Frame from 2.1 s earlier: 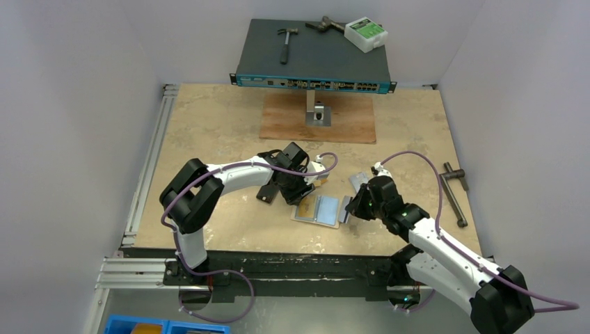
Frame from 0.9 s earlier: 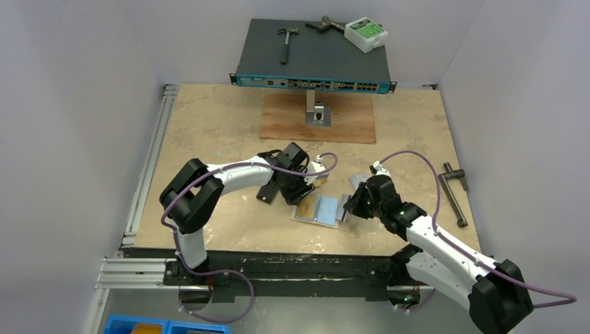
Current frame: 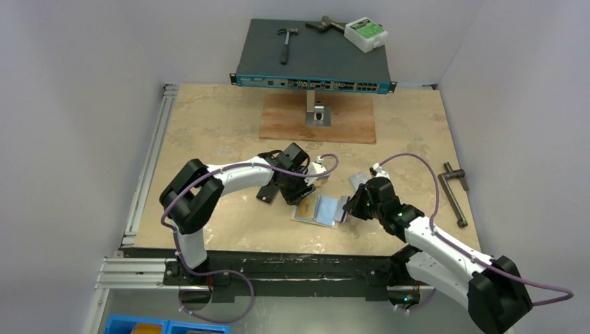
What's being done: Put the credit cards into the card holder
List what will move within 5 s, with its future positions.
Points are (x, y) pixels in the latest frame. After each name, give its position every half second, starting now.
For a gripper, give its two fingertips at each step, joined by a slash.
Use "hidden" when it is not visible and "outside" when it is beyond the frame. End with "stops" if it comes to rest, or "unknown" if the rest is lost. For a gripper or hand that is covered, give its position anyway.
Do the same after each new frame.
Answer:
silver credit card with black stripe: (342, 209) (340, 210) (338, 211) (341, 214) (340, 213) (337, 212) (331, 210) (323, 207) (320, 205) (321, 208) (323, 212)
robot's left gripper: (295, 194)/(299, 204) (295, 194)/(299, 204) (295, 195)/(299, 204) (295, 195)/(299, 204) (295, 195)/(298, 204) (295, 195)/(298, 204) (293, 196)/(297, 205) (288, 193)/(292, 201) (286, 184)/(288, 193) (295, 189)/(290, 199) (299, 200)/(292, 208)
robot's right gripper: (344, 207)/(345, 207) (340, 207)/(341, 207) (341, 208)/(342, 209) (344, 211)/(345, 211) (343, 212)/(344, 212) (339, 210)/(340, 210) (333, 207)/(333, 207) (322, 203)/(323, 203) (319, 203)/(319, 204) (320, 205)/(321, 205) (323, 210)/(323, 210)

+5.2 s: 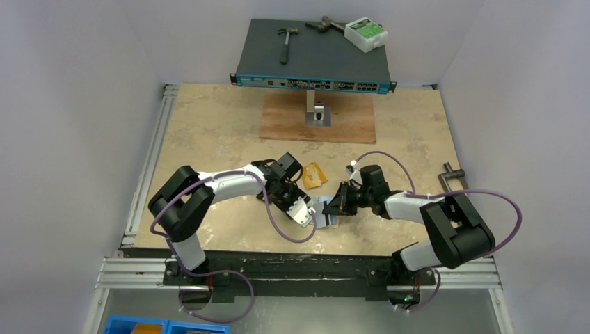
robot's right gripper: (323, 211)/(324, 212) (321, 211)/(322, 211) (320, 209)/(321, 209) (321, 202)/(321, 202) (320, 202)/(320, 202) (319, 201)/(320, 201) (319, 201)/(320, 201) (320, 200)/(321, 200) (320, 202)/(320, 202) (318, 202)/(319, 203) (314, 202)/(320, 203)

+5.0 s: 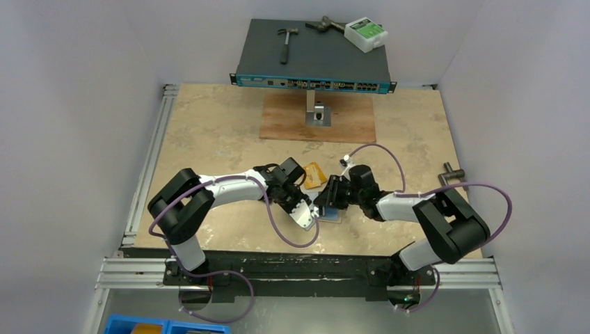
beige card holder with blue sleeves: (320, 207) (330, 211) (336, 215) (338, 216) (338, 217) (338, 217) (338, 217) (338, 217) (338, 214) (337, 209) (336, 207)
silver credit card with black stripe: (318, 204) (328, 208) (334, 211) (335, 213) (336, 213) (336, 213) (335, 213) (334, 213) (331, 211) (327, 207) (326, 206)
robot's left gripper: (300, 200)/(295, 206) (300, 200)/(297, 205) (299, 195)/(296, 201) (293, 189)/(291, 195) (293, 186)/(292, 192) (313, 209)/(311, 214) (317, 212)/(314, 217) (317, 212)/(313, 217) (317, 211)/(314, 215) (315, 209)/(312, 213) (312, 207)/(309, 212)
robot's right gripper: (314, 202)/(320, 203) (316, 206)/(329, 208) (320, 208)/(336, 210) (318, 206)/(343, 209) (337, 209)/(342, 209) (345, 221)/(346, 221) (346, 216)/(347, 216) (342, 216)/(343, 216) (338, 215)/(340, 215) (335, 209)/(336, 209) (334, 202)/(335, 202)

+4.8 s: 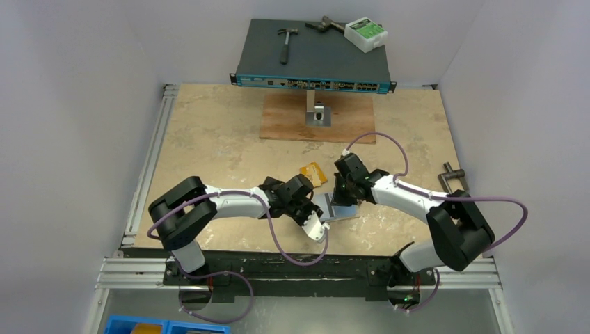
beige card holder with blue sleeves: (336, 207) (336, 207) (335, 208) (333, 209) (333, 209) (331, 207) (328, 206) (325, 204) (324, 198) (326, 188) (324, 177)
robot's left gripper: (314, 208)/(310, 213) (312, 207)/(309, 211) (312, 206)/(309, 211) (310, 204)/(307, 209) (304, 202)/(302, 207) (307, 203)/(305, 208) (310, 202)/(308, 207) (310, 202)/(308, 207) (310, 199)/(308, 204) (310, 188)/(308, 194) (294, 168)/(295, 174)
robot's right gripper: (332, 203)/(333, 203) (335, 196)/(336, 196) (331, 199)/(332, 199) (327, 201)/(333, 202) (335, 192)/(359, 200) (339, 206)/(360, 216) (337, 204)/(350, 211) (334, 197)/(346, 202) (338, 202)/(345, 204) (345, 204)/(346, 204) (332, 180)/(333, 180)

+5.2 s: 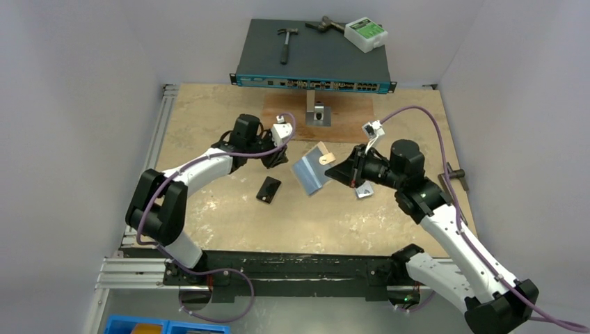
beige card holder with blue sleeves: (313, 169) (306, 170) (312, 172) (312, 188) (301, 207) stops
robot's left gripper: (286, 156)/(289, 160) (300, 171)/(300, 175) (302, 176)/(302, 179) (309, 190)/(310, 193) (305, 200)/(306, 205) (304, 205)/(305, 210) (306, 205)/(305, 211) (303, 194)/(303, 202) (272, 146)/(283, 171) (255, 134)/(266, 158) (259, 134)/(270, 157)
robot's right gripper: (326, 171)/(327, 171) (325, 170)/(325, 170) (323, 175)/(323, 175) (314, 193)/(315, 193) (310, 208)/(321, 213) (319, 209)/(332, 213) (319, 199)/(330, 203) (321, 194)/(335, 199) (333, 190)/(351, 204) (329, 178)/(344, 185) (312, 193)/(330, 196)

